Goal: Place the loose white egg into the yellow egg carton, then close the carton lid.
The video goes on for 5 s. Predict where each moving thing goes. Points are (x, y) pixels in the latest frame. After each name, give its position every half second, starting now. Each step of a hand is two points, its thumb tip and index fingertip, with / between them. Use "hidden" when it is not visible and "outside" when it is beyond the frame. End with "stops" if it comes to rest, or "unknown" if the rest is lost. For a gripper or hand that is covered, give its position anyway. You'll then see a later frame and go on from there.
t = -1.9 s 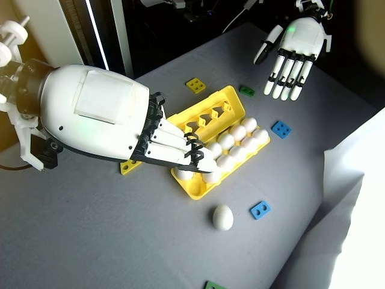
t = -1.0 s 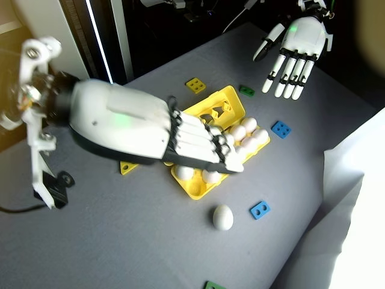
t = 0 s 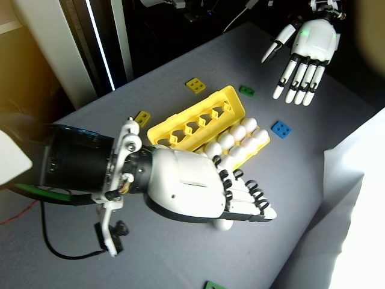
left robot hand: (196, 164)/(244, 190) (206, 175)/(255, 200) (217, 185)/(266, 206) (226, 191)/(275, 207) (231, 189)/(276, 201) (230, 193)/(274, 203) (229, 198)/(270, 207) (228, 204)/(265, 211) (225, 208)/(257, 213) (221, 209)/(249, 213) (220, 210)/(245, 214)
right robot hand: (262, 63)/(275, 98) (256, 53)/(264, 90) (249, 48)/(252, 85) (243, 47)/(242, 84) (244, 50)/(243, 86) (243, 51)/(242, 87) stops

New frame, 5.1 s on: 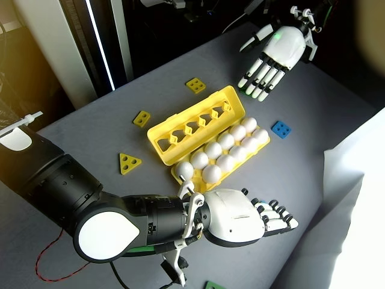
left robot hand: (220, 211)/(244, 214) (219, 211)/(242, 214) (218, 211)/(239, 214) (217, 212)/(237, 214) (217, 213)/(236, 216) (217, 214)/(235, 216) (217, 214)/(234, 216) (214, 205)/(230, 208) (212, 194)/(229, 200) (218, 185)/(232, 198) (205, 183)/(220, 194)

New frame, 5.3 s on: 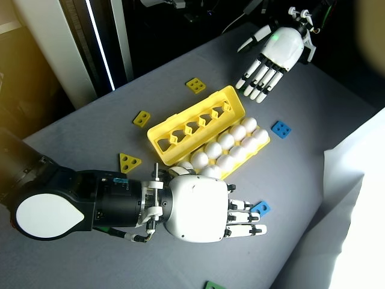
yellow egg carton: (209, 142) (209, 142) (209, 142) (209, 142) (209, 142) (209, 142) (210, 142) (211, 141) (213, 143) (217, 148) (221, 153)
left robot hand: (198, 182)/(213, 191) (197, 180)/(212, 190) (195, 179)/(211, 189) (177, 160)/(209, 178) (154, 136)/(205, 165) (134, 121)/(196, 159) (117, 119)/(178, 164) (100, 117)/(161, 169) (90, 115)/(149, 170) (89, 113)/(147, 166) (89, 111)/(144, 163)
right robot hand: (238, 51)/(237, 89) (238, 51)/(237, 89) (238, 52)/(237, 89) (235, 52)/(234, 88) (231, 52)/(230, 88) (229, 53)/(229, 88) (228, 55)/(231, 88) (227, 57)/(234, 87) (228, 58)/(237, 89) (231, 59)/(240, 93) (235, 59)/(243, 98)

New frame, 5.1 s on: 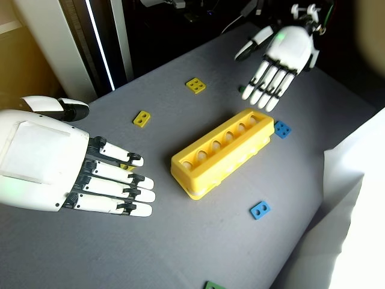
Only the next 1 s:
left robot hand: (89, 110)/(144, 162) (91, 106)/(145, 157) (89, 105)/(144, 151)
right robot hand: (235, 60)/(244, 99) (242, 30)/(247, 65) (241, 25)/(245, 59)

